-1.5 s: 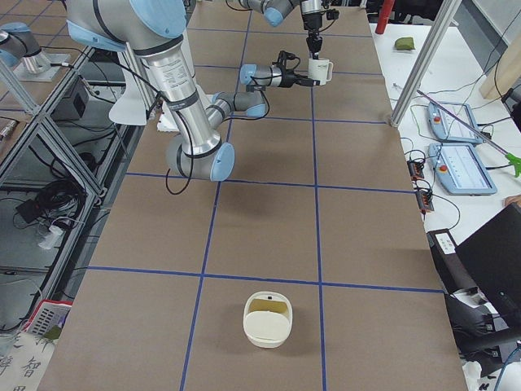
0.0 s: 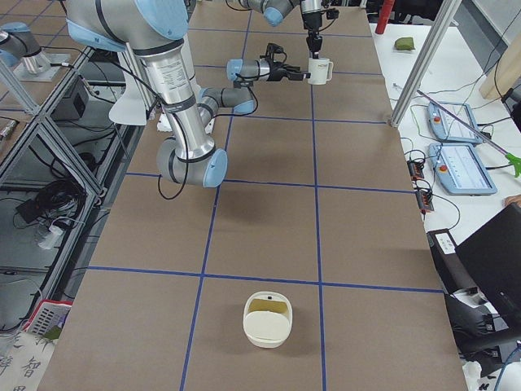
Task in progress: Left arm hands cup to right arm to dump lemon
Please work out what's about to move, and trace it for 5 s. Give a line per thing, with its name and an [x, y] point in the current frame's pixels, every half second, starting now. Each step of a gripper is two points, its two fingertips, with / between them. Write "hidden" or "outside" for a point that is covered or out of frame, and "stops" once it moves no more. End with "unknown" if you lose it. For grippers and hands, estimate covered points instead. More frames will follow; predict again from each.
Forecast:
white mug: [320, 71] [322, 71] [323, 70] [324, 68] [323, 66] [313, 56] [303, 45] [297, 43] [294, 43] stops
robot's left gripper: [314, 65]/[314, 65] [315, 65]/[315, 65] [317, 65]/[318, 65] [318, 64]/[318, 65] [317, 60]/[317, 60] [309, 47]/[310, 47] [299, 37]/[299, 37] [293, 36]/[293, 36] [296, 37]/[295, 39] [302, 17]/[299, 25] outside
robot's right gripper: [300, 70]/[310, 76] [316, 78]/[327, 84] [318, 87]/[329, 93] [329, 101]/[341, 110] [335, 118]/[347, 131] [338, 134]/[346, 153] [332, 161]/[343, 181] [316, 192]/[326, 214] [314, 196]/[323, 219] [313, 198]/[322, 220] [310, 201]/[318, 224]

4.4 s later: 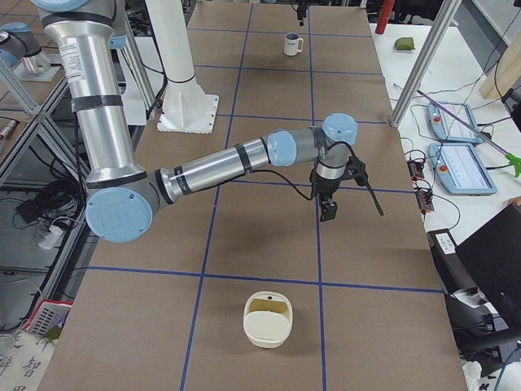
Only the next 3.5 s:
robot's left gripper: [301, 24]/[298, 31] outside/[298, 5] outside stops
robot's right gripper: [314, 197]/[323, 220] [312, 200]/[320, 222] [306, 206]/[313, 229] [300, 214]/[307, 237] [288, 228]/[294, 253] [281, 242]/[285, 268] [284, 238]/[288, 265] [285, 236]/[290, 262]

